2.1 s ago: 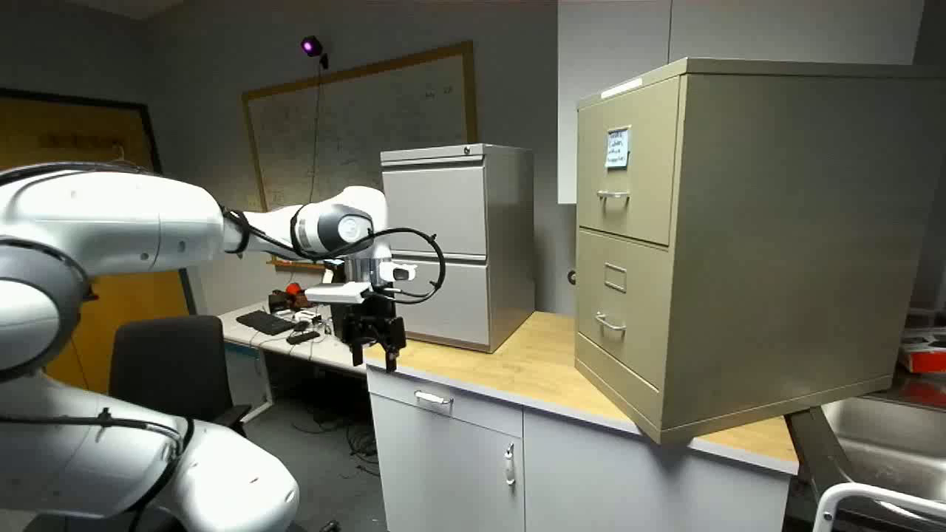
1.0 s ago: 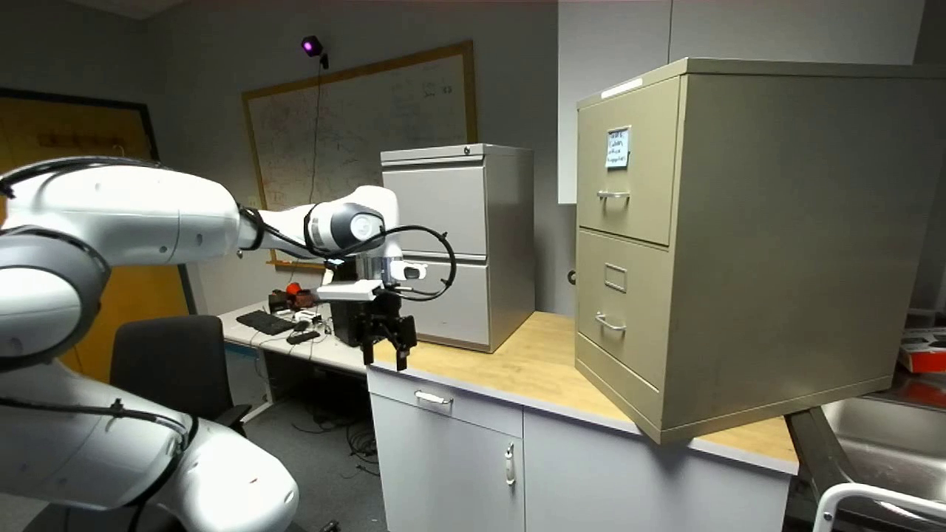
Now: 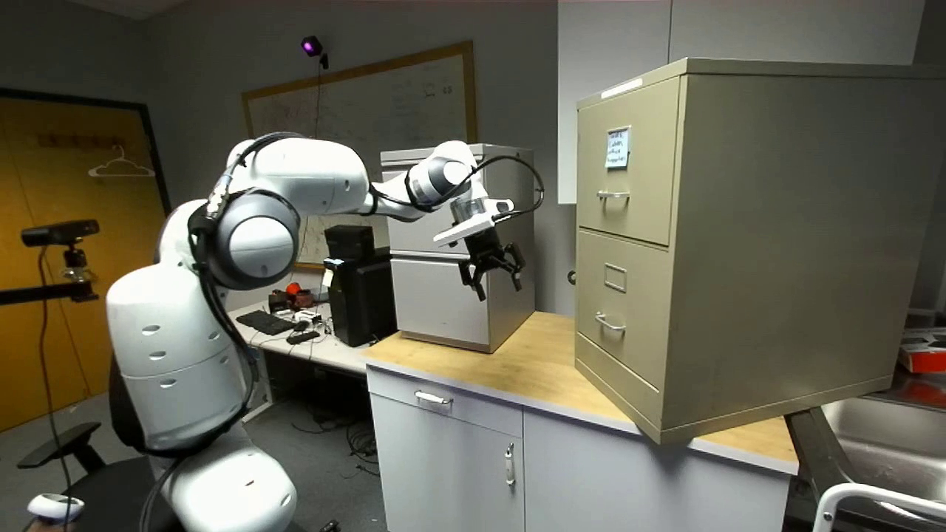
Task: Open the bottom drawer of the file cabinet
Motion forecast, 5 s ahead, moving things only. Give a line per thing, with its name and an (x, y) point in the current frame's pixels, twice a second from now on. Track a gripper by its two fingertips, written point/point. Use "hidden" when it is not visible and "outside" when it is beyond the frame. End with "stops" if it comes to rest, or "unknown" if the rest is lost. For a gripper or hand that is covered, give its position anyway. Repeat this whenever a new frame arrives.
gripper: (520, 290)/(486, 299) (550, 275)/(516, 287) (547, 287)/(513, 297) (549, 292)/(517, 301) (576, 302)/(544, 315) (604, 292)/(574, 311) (611, 295)/(581, 314) (608, 303)/(577, 319) stops

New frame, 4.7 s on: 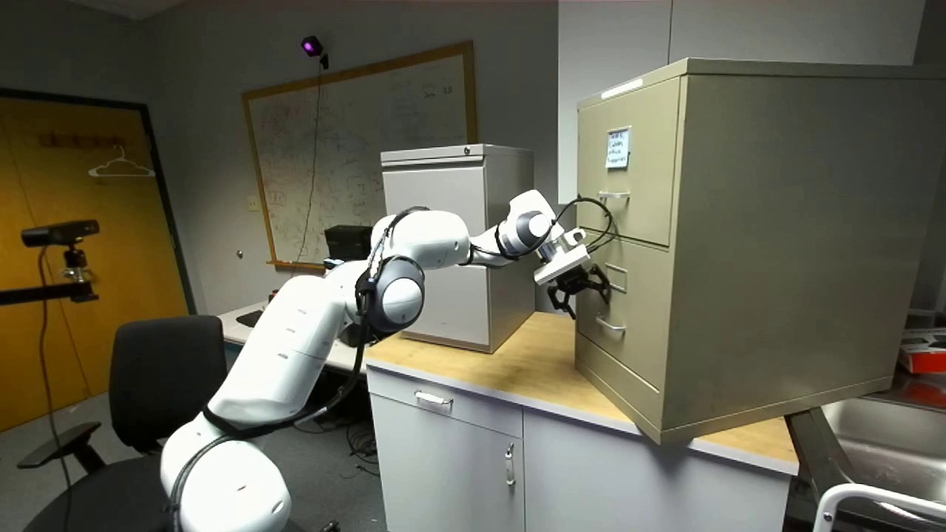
beige file cabinet drawer: (621, 307) (621, 307) (621, 307) (621, 307) (621, 307) (621, 307) (619, 308) (617, 308) (610, 311) (595, 316) (587, 319)
gripper: (608, 303)/(577, 318) (607, 304)/(577, 319) (606, 322)/(575, 336) (606, 322)/(575, 336) (605, 320)/(575, 335) (606, 325)/(587, 335) (605, 325)/(599, 329) (604, 324)/(600, 328) (587, 327)/(582, 330) (557, 331)/(552, 334) (539, 334)/(535, 337)

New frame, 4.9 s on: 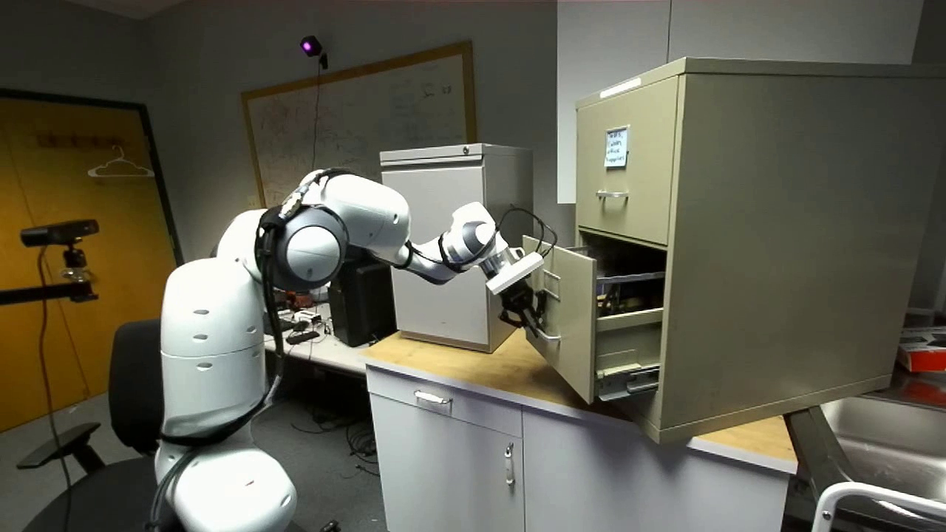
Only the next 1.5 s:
gripper: (543, 333)/(538, 336) (532, 335)/(527, 338) (527, 336)/(523, 339) (517, 327)/(499, 336)

